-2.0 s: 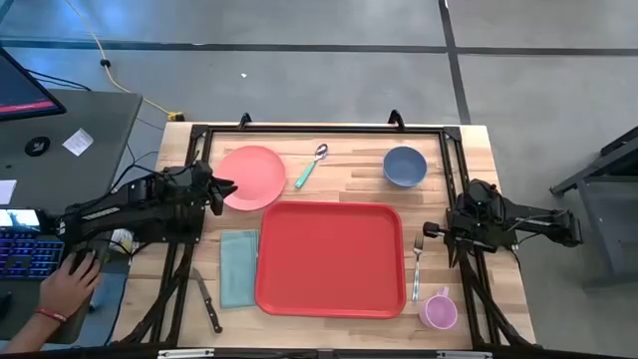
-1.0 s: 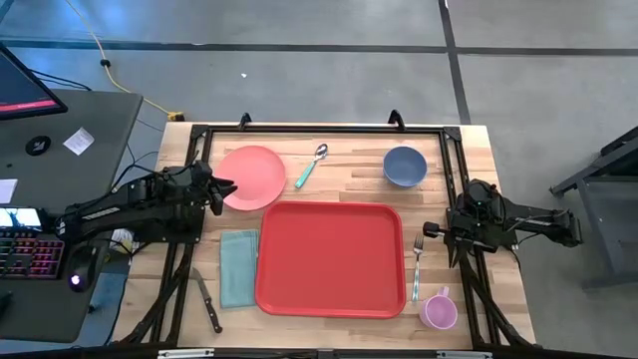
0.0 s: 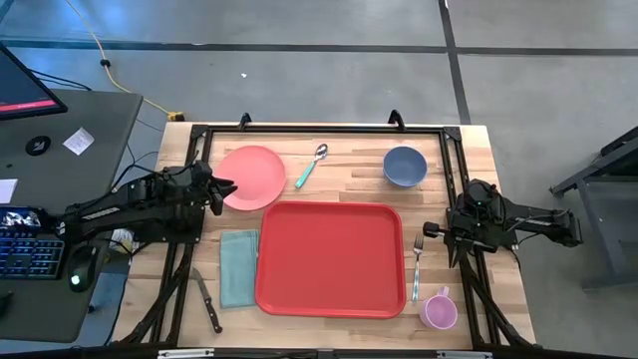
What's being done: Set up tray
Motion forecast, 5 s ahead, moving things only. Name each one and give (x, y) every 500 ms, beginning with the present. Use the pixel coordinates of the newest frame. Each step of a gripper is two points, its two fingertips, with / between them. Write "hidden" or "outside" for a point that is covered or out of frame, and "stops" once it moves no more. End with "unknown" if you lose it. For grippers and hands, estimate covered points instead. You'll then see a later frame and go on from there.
robot's left gripper: (234, 182)/(238, 187) (236, 176)/(240, 181) (240, 176)/(243, 180) (239, 172)/(242, 175) (240, 164)/(239, 163) (267, 144)/(267, 145) (294, 144)/(296, 145) (298, 154)/(307, 159) (296, 163)/(306, 168) (299, 170)/(307, 174) (302, 162)/(308, 165)
robot's right gripper: (452, 266)/(452, 266) (452, 266)/(452, 266) (450, 265)/(450, 265) (402, 184)/(402, 184) (418, 157)/(418, 157) (493, 124)/(493, 124) (448, 88)/(448, 88) (424, 56)/(424, 56) (402, 97)/(402, 97) (394, 128)/(395, 127) (369, 141)/(378, 138)

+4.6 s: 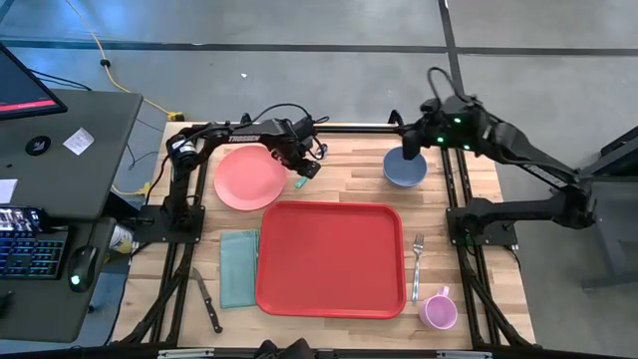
pink plate: (250, 177) (250, 177) (250, 177) (250, 177) (250, 177) (250, 177) (250, 177) (250, 177) (252, 178) (261, 180) (274, 175)
robot's left gripper: (300, 173)/(308, 177) (301, 156)/(307, 159) (291, 143)/(295, 145) (243, 157)/(250, 159) (226, 160)/(238, 159) (231, 141)/(244, 140) (230, 140)/(240, 144) (232, 150)/(242, 153) (234, 155)/(241, 158) (239, 161)/(240, 161) (247, 146)/(247, 146)
robot's right gripper: (386, 133)/(387, 132) (376, 137)/(387, 135) (409, 145)/(421, 143) (408, 146)/(420, 144) (404, 148)/(415, 146) (395, 152)/(405, 148) (388, 160)/(398, 155) (385, 172)/(394, 166) stops

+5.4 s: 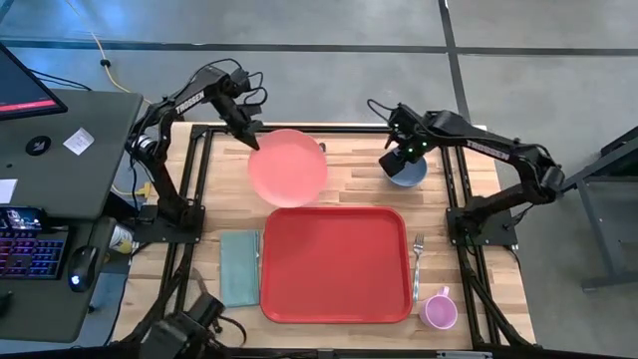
pink plate: (288, 168) (318, 207) (330, 240) (341, 267) stops
blue bowl: (405, 167) (405, 167) (405, 167) (405, 167) (405, 167) (405, 167) (405, 167) (400, 177) (398, 182) stops
robot's left gripper: (261, 152)/(262, 152) (298, 186)/(298, 186) (317, 224)/(317, 225) (323, 231)/(324, 233) (315, 228)/(320, 233) (329, 200)/(333, 204) (312, 178)/(315, 182) (283, 167)/(287, 172) (283, 168)/(286, 171) (281, 171)/(283, 174) (270, 170)/(273, 174)
robot's right gripper: (393, 163)/(403, 157) (408, 159)/(420, 158) (407, 168)/(419, 166) (411, 187)/(421, 182) (418, 184)/(430, 181) (424, 170)/(433, 170) (418, 174)/(426, 173) (417, 174)/(418, 174) (418, 173)/(418, 173) (417, 186)/(429, 186) (412, 187)/(414, 187)

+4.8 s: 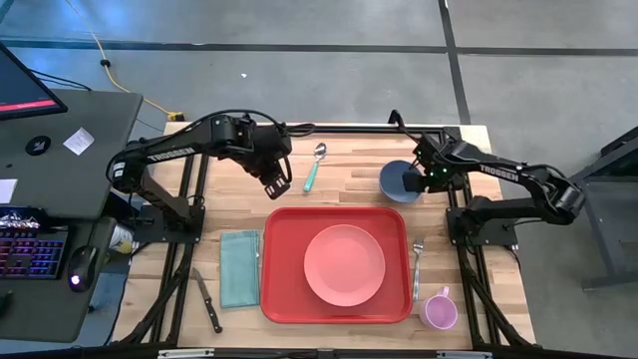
blue bowl: (401, 182) (388, 183) (366, 184) (348, 227) (343, 256) (343, 260) (345, 262) (348, 264) stops
robot's left gripper: (275, 172)/(277, 175) (264, 160)/(266, 164) (265, 137)/(267, 141) (255, 127)/(257, 131) (256, 126)/(258, 131) (264, 123)/(266, 128) (265, 126)/(267, 131) (273, 121)/(274, 126) (284, 117)/(286, 122) stops
robot's right gripper: (415, 190)/(423, 190) (405, 183)/(405, 183) (381, 179)/(381, 179) (363, 224)/(363, 224) (359, 249)/(359, 249) (360, 249)/(360, 249) (359, 248)/(363, 246) (354, 244)/(360, 241) (354, 239)/(359, 235) (350, 239)/(355, 235) (345, 240)/(347, 231)

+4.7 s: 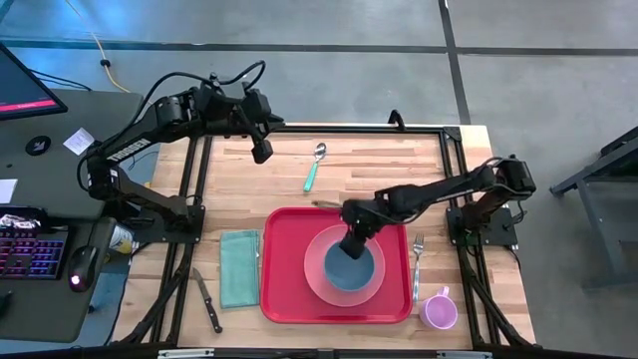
robot's left gripper: (282, 119)/(284, 123) (282, 120)/(284, 124) (280, 121)/(282, 126) (280, 122)/(281, 126) (279, 123)/(281, 127) (281, 121)/(283, 125) (297, 113)/(300, 116) (252, 170)/(254, 173) (237, 211)/(239, 219) (240, 219)/(243, 232) (247, 225)/(250, 236)
robot's right gripper: (346, 243)/(349, 237) (345, 243)/(347, 233) (347, 244)/(348, 236) (344, 244)/(345, 236) (338, 241)/(339, 236) (334, 241)/(334, 237) (343, 216)/(344, 213) (372, 188)/(374, 184) (377, 191)/(378, 187) (381, 197)/(383, 192) (381, 201)/(383, 197)

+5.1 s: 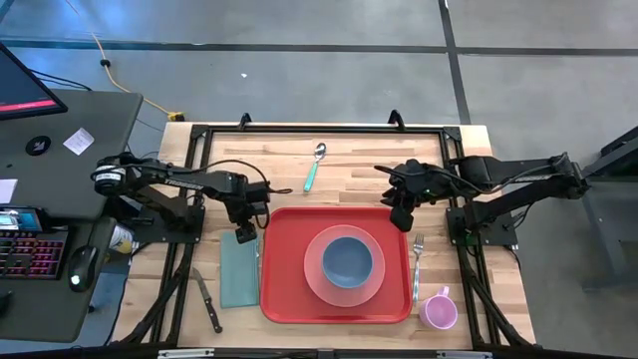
folded teal napkin: (239, 268) (239, 268) (238, 270) (241, 267) (256, 261) (277, 250) (283, 251) stops
robot's left gripper: (246, 224)/(250, 236) (245, 227)/(250, 237) (246, 233)/(248, 237) (244, 234)/(244, 235) (280, 233)/(280, 234) (293, 216)/(294, 219) (293, 217)/(296, 222) (285, 217)/(286, 221) (285, 242)/(285, 242) (293, 259)/(293, 261) (288, 259)/(289, 262)
robot's right gripper: (381, 201)/(383, 197) (382, 200)/(384, 195) (386, 196)/(388, 192) (388, 192)/(390, 187) (389, 192)/(391, 187) (389, 194)/(390, 190) (389, 193)/(391, 189) (389, 189)/(391, 185) (391, 193)/(392, 189) stops

